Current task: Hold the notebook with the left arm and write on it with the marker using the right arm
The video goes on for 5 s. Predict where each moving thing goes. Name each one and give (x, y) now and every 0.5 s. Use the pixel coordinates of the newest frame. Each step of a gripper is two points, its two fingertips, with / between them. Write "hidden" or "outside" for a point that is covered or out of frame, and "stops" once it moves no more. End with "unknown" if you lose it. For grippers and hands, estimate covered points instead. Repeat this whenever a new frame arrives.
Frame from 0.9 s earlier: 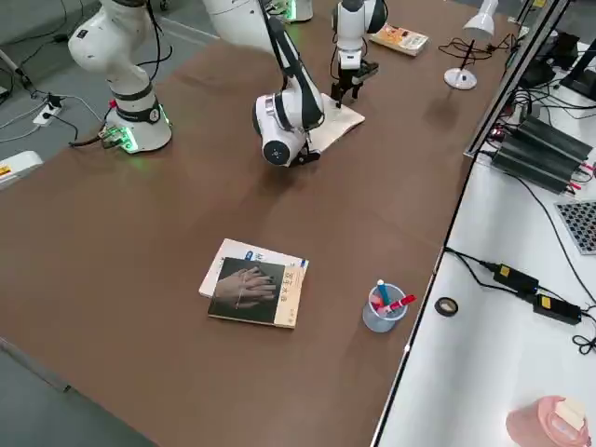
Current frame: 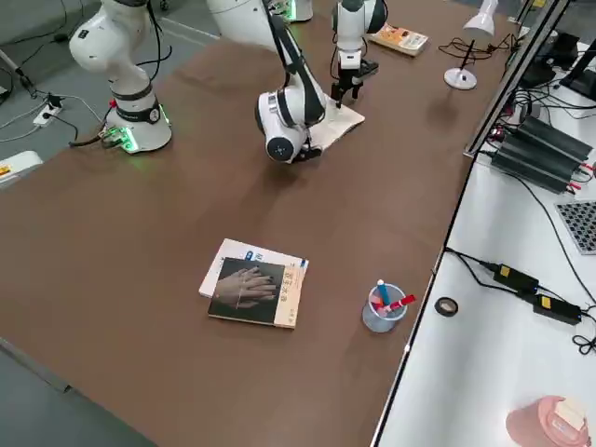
robot's left gripper: (339, 106)/(354, 97) (339, 106)/(354, 97) (339, 106)/(354, 98) (339, 106)/(354, 98) (339, 106)/(354, 98) (339, 106)/(354, 98) (340, 106)/(354, 98) (347, 102)/(362, 94) (362, 76)/(376, 66) (381, 47)/(392, 37) (410, 24)/(419, 15)
robot's right gripper: (302, 120)/(307, 119) (302, 117)/(307, 116) (304, 115)/(308, 114) (304, 115)/(308, 113) (307, 116)/(311, 115) (306, 116)/(310, 113) (291, 140)/(294, 136) (288, 170)/(290, 165) (285, 190)/(287, 186) (283, 198)/(286, 193) (285, 201)/(287, 196)

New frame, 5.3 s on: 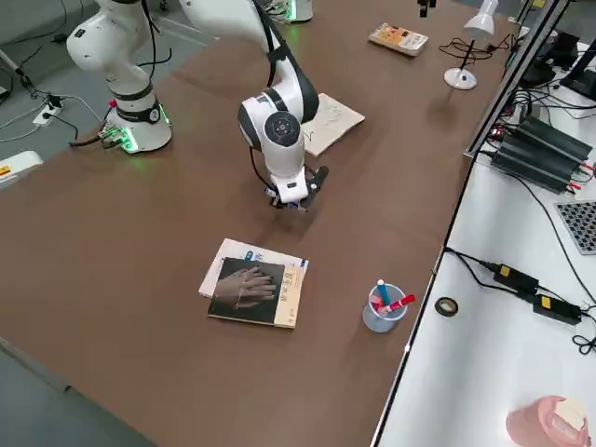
white marker pen: (286, 201) (285, 208) (284, 214) stops
robot's left gripper: (426, 12)/(434, 3) outside outside outside outside outside outside outside outside outside outside
robot's right gripper: (285, 204)/(292, 193) (282, 209)/(296, 186) (281, 209)/(296, 185) (291, 204)/(304, 180) (306, 174)/(319, 150) (316, 127)/(332, 107) (313, 68)/(331, 52) (288, 45)/(312, 29) (282, 47)/(308, 32) (285, 48)/(310, 32) (297, 61)/(320, 44)

